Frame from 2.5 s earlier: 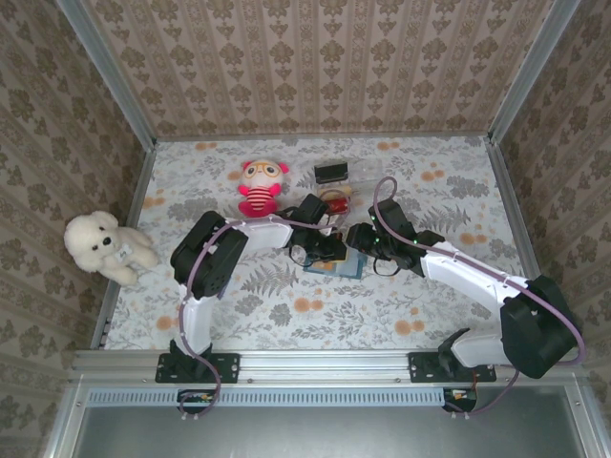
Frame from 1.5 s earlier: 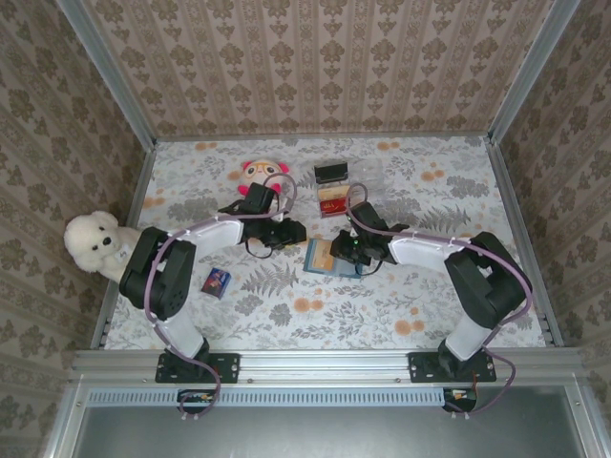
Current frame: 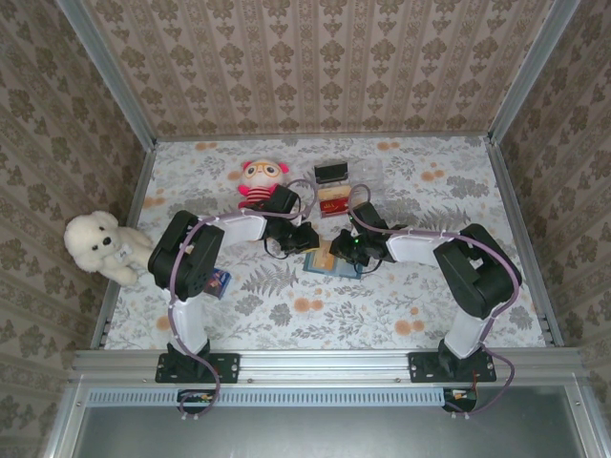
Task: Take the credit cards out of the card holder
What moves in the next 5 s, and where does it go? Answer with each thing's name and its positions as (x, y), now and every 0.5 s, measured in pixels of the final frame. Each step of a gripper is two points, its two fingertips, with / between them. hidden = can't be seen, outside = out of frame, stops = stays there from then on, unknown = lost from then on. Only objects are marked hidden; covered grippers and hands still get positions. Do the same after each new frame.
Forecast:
orange credit card: (324, 255) (324, 255) (324, 255) (325, 255) (326, 256) (327, 257) (326, 256) (326, 255) (330, 257) (328, 257) (337, 250)

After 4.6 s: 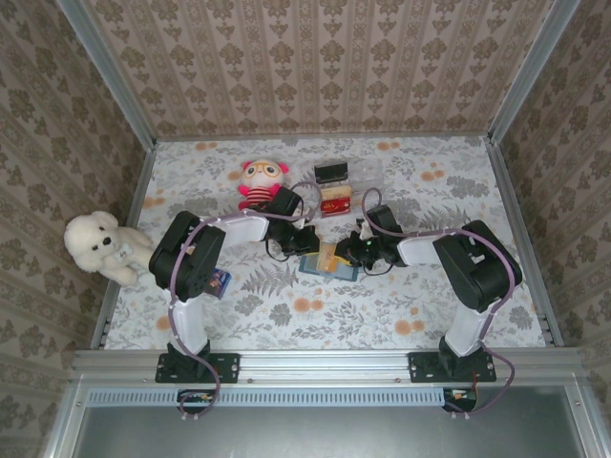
orange credit card: (327, 257) (340, 248) (342, 232) (335, 207) (334, 195) (333, 190) stops
robot's left gripper: (316, 252)/(317, 252) (313, 252)/(319, 250) (299, 230)/(314, 226) (306, 224)/(321, 215) (317, 207)/(320, 203) (317, 197)/(317, 197) (310, 188)/(310, 188) (317, 189)/(317, 189) (321, 185)/(321, 185) (321, 187)/(321, 188) (326, 191)/(326, 191)
robot's right gripper: (334, 255)/(336, 257) (348, 253)/(348, 253) (349, 228)/(349, 228) (343, 207)/(343, 207) (339, 195)/(339, 195) (339, 191)/(340, 199) (350, 201)/(367, 220) (363, 214)/(384, 233) (373, 212)/(392, 234) (370, 217)/(388, 239) (369, 219)/(387, 241)

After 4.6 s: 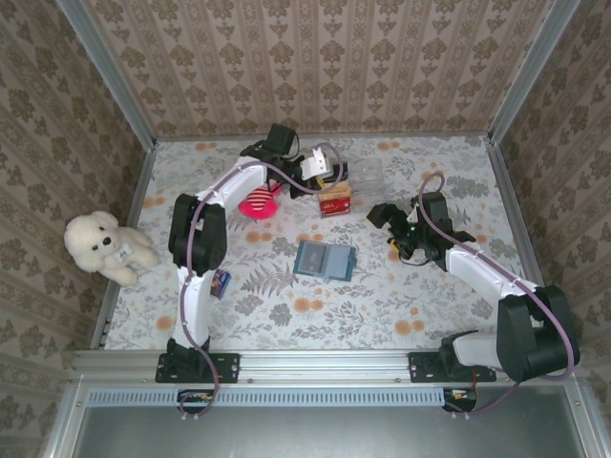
robot's left gripper: (322, 188)/(322, 188) (326, 190)/(326, 190) (325, 187)/(325, 190) (318, 178)/(321, 187) (266, 171)/(288, 185) (222, 200)/(255, 202) (227, 206)/(258, 202) (240, 214)/(267, 208) (275, 231)/(293, 225) (297, 246)/(307, 242) (306, 255)/(313, 251)
robot's right gripper: (369, 218)/(388, 240) (369, 219)/(387, 241) (368, 220)/(386, 242) (366, 221)/(385, 243) (327, 229)/(354, 240) (309, 252)/(339, 256) (314, 263)/(345, 263) (317, 262)/(343, 262) (325, 261)/(344, 262) stops

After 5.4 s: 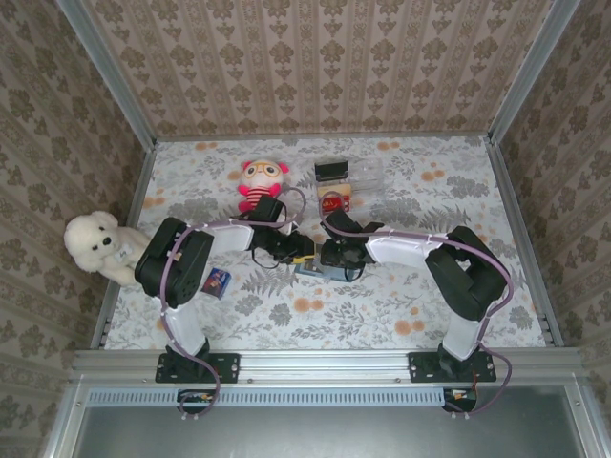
robot's left gripper: (309, 259)/(315, 256) (310, 259)/(317, 256) (311, 259)/(318, 256) (330, 257)/(336, 255) (338, 262)/(346, 260) (339, 263)/(345, 262) (346, 263)/(346, 263) (345, 268)/(345, 268) (319, 242)/(324, 241) (295, 248)/(300, 246) (303, 255)/(306, 253)
robot's right gripper: (328, 259)/(341, 261) (329, 255)/(343, 259) (328, 243)/(346, 250) (344, 226)/(367, 238) (357, 230)/(383, 245) (358, 231)/(384, 246) (358, 232)/(384, 247) (358, 234)/(384, 249) (348, 236)/(364, 244) (326, 253)/(332, 255) (326, 256)/(330, 258)

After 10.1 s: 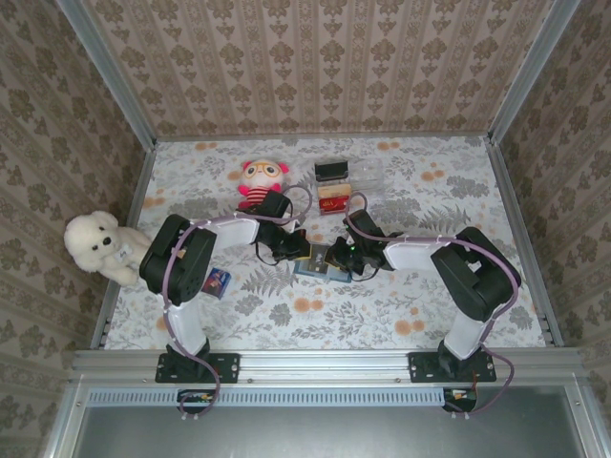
black credit card: (318, 259) (317, 258) (326, 258) (322, 240) (318, 223) (316, 209) (316, 206) (313, 199) (315, 191) (322, 183) (329, 175)
robot's left gripper: (309, 257)/(309, 257) (307, 256)/(308, 256) (305, 255)/(312, 253) (299, 242)/(313, 235) (306, 226)/(315, 217) (314, 209)/(314, 205) (313, 210)/(314, 207) (312, 213)/(312, 213) (311, 189)/(311, 189) (327, 177)/(327, 177) (323, 172)/(323, 172)
robot's right gripper: (327, 261)/(329, 263) (325, 261)/(326, 262) (333, 260)/(334, 260) (341, 244)/(341, 244) (326, 226)/(326, 226) (325, 211)/(325, 211) (324, 209)/(324, 209) (328, 207)/(337, 221) (348, 213)/(368, 230) (360, 215)/(383, 233) (362, 217)/(385, 235)

